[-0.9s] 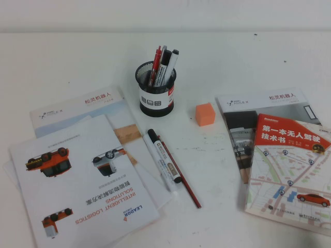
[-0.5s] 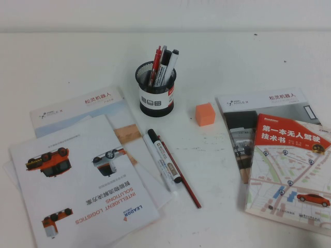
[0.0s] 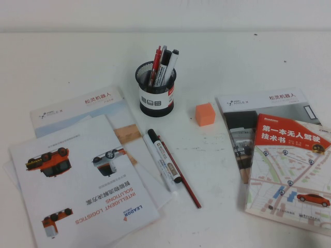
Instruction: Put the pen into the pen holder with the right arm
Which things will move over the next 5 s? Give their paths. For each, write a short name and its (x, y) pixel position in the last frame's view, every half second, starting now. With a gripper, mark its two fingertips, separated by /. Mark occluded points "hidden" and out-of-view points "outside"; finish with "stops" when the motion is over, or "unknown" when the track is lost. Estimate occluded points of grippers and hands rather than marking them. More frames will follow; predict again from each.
white pen: (160, 165) (160, 165) (160, 165) (160, 165) (160, 165) (160, 165) (160, 165) (160, 165) (162, 162) (164, 159) (142, 100)
white marker with black cap: (164, 156) (164, 156) (164, 156) (164, 156) (164, 156) (164, 156) (164, 156) (164, 156) (180, 150) (195, 143) (199, 141)
red pencil: (179, 172) (179, 172) (179, 172) (179, 172) (179, 172) (179, 172) (179, 172) (179, 172) (196, 164) (214, 157) (218, 156)
black robot gripper: outside outside outside outside outside (228, 149)/(243, 162) (170, 154)/(188, 164) (148, 166)/(168, 171) (144, 163)/(165, 168) (140, 160)/(162, 165) (126, 105)/(142, 107)

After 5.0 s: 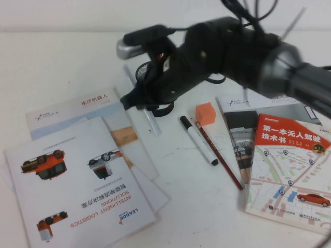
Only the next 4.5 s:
white pen: (142, 100) (137, 19) (151, 34) (151, 49) (151, 64) (151, 76) stops
black robot gripper: (126, 105)/(142, 107) (138, 64)/(132, 18) (146, 78)/(146, 41) (196, 114)/(191, 65) (246, 150)/(236, 90) (300, 187)/(285, 121) outside outside outside outside

